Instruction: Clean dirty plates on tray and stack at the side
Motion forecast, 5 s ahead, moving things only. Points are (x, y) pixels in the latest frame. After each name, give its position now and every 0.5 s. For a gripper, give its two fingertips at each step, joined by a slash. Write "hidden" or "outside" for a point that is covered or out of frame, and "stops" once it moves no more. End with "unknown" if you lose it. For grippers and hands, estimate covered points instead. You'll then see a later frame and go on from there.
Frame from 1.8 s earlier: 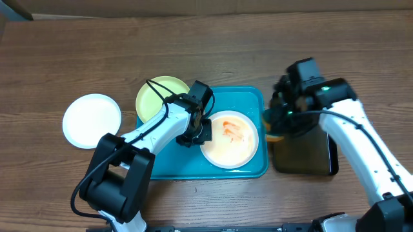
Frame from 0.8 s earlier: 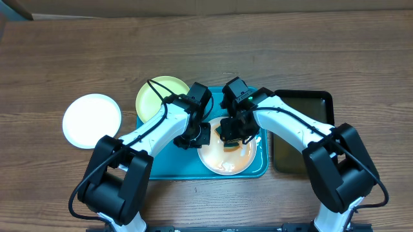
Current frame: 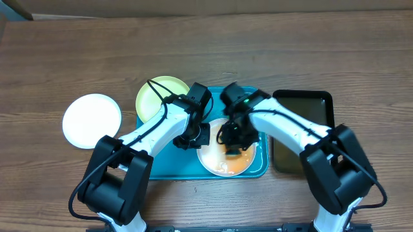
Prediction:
white plate with sauce stain: (226, 147) (224, 144) (226, 145) (228, 147) (228, 147) (227, 147) (226, 144) (226, 141) (226, 137) (226, 146) (222, 142)
orange and green sponge: (232, 146) (222, 137) (230, 136) (243, 139) (236, 140) (224, 142) (227, 140) (233, 136) (240, 132) (230, 135) (253, 126)
robot's right gripper: (232, 148)/(232, 148) (221, 135)/(221, 135) (233, 134)/(233, 134) (249, 136)/(249, 136) (230, 141)/(230, 141) (223, 142)/(223, 142) (228, 152)/(228, 152) (250, 149)/(250, 149) (248, 132)/(248, 132) (230, 141)/(230, 141) (257, 123)/(257, 123)

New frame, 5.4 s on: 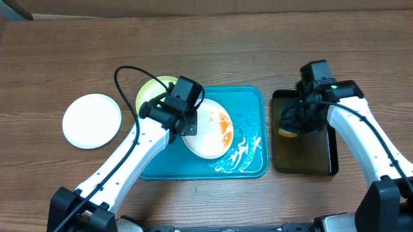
white plate with sauce stain: (207, 128) (203, 125) (198, 121) (208, 131) (204, 131) (203, 130) (203, 130) (203, 130) (203, 128) (203, 124) (203, 117)
robot's left gripper: (181, 124)/(181, 124) (183, 127)/(184, 127) (180, 107)/(180, 107) (190, 102)/(190, 102) (169, 126)/(193, 129) (161, 136)/(191, 130) (168, 146)/(190, 141) (173, 146)/(185, 143) (179, 145)/(179, 145) (178, 139)/(178, 139) (169, 112)/(169, 112)

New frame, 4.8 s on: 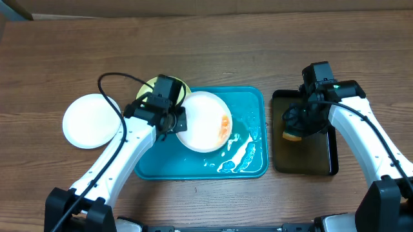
white plate with sauce stain: (203, 122) (203, 111) (203, 101) (197, 97) (195, 101) (171, 104) (130, 108) (105, 109) (98, 107) (95, 113) (93, 121)
robot's left gripper: (173, 122)/(173, 121) (177, 109)/(177, 109) (184, 103)/(184, 103) (179, 99)/(179, 99) (179, 102)/(179, 102) (140, 111)/(140, 111) (96, 122)/(96, 122) (76, 129)/(76, 129) (74, 125)/(74, 125) (63, 133)/(65, 132) (74, 129)/(83, 120)
robot's right gripper: (295, 128)/(295, 128) (295, 128)/(295, 129) (295, 128)/(295, 128) (295, 129)/(295, 129) (295, 128)/(295, 128) (295, 115)/(295, 116) (292, 128)/(292, 128) (291, 130)/(291, 130) (291, 127)/(291, 127) (292, 120)/(292, 120) (292, 128)/(292, 128)

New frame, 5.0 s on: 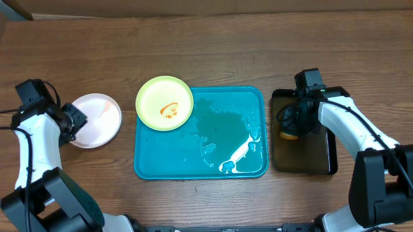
yellow-green plate: (164, 103) (164, 103) (164, 103) (166, 104) (172, 110) (176, 121) (182, 122) (194, 131) (198, 134) (200, 135) (203, 135)
orange and green sponge: (288, 129) (287, 130) (287, 133) (287, 134) (287, 134) (288, 138) (289, 135) (287, 138) (274, 136) (259, 131) (243, 126)
robot's left gripper: (74, 129)/(83, 120) (110, 92)/(131, 87) (122, 89)/(142, 87) (138, 99)/(149, 98) (146, 108)/(146, 108) (149, 130)/(150, 130) (155, 127)/(155, 127) (166, 134)/(166, 134) (167, 135)/(167, 135) (167, 135)/(167, 135) (175, 136)/(175, 136)
robot's right gripper: (292, 128)/(292, 128) (291, 132)/(291, 132) (291, 133)/(291, 133) (291, 134)/(291, 134) (291, 135)/(291, 135) (291, 136)/(291, 136) (293, 131)/(293, 131) (291, 139)/(291, 139) (292, 127)/(292, 127) (293, 127)/(293, 127) (246, 127)/(246, 127)

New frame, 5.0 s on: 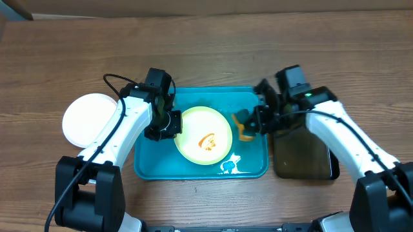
yellow-green plate: (203, 135) (205, 135) (206, 135) (209, 135) (210, 134) (211, 134) stops
orange and green sponge: (243, 126) (211, 131) (201, 140) (205, 140) (206, 140) (207, 140) (212, 136) (220, 130) (227, 124) (222, 129) (223, 123)
robot's left gripper: (175, 136)/(175, 136) (176, 135)/(176, 135) (176, 136)/(176, 136) (176, 136)/(176, 136) (178, 126)/(185, 126) (184, 131)/(184, 131) stops
robot's right gripper: (246, 127)/(246, 127) (212, 133)/(212, 133) (205, 142)/(205, 142) (211, 142)/(211, 142) (212, 142)/(212, 142) (212, 142)/(212, 142) (217, 141)/(217, 141) (235, 136)/(235, 136) (232, 122)/(232, 122) (232, 136)/(232, 136) (220, 120)/(221, 119)

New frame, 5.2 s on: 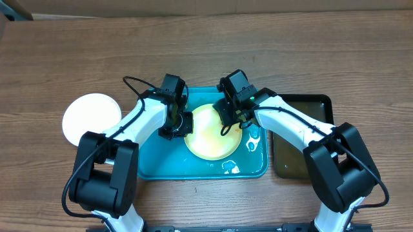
orange and green sponge: (226, 117) (222, 129) (217, 141) (221, 142) (227, 140) (232, 138) (232, 133) (232, 128) (233, 127) (229, 131) (233, 130)
robot's right gripper: (228, 116)/(230, 115) (239, 130)/(239, 130) (221, 147)/(221, 147) (230, 123)/(233, 122) (244, 136)/(245, 136) (232, 143)/(232, 143) (254, 117)/(254, 117) (235, 127)/(235, 127) (239, 128)/(239, 128) (228, 138)/(228, 138) (243, 131)/(243, 131)

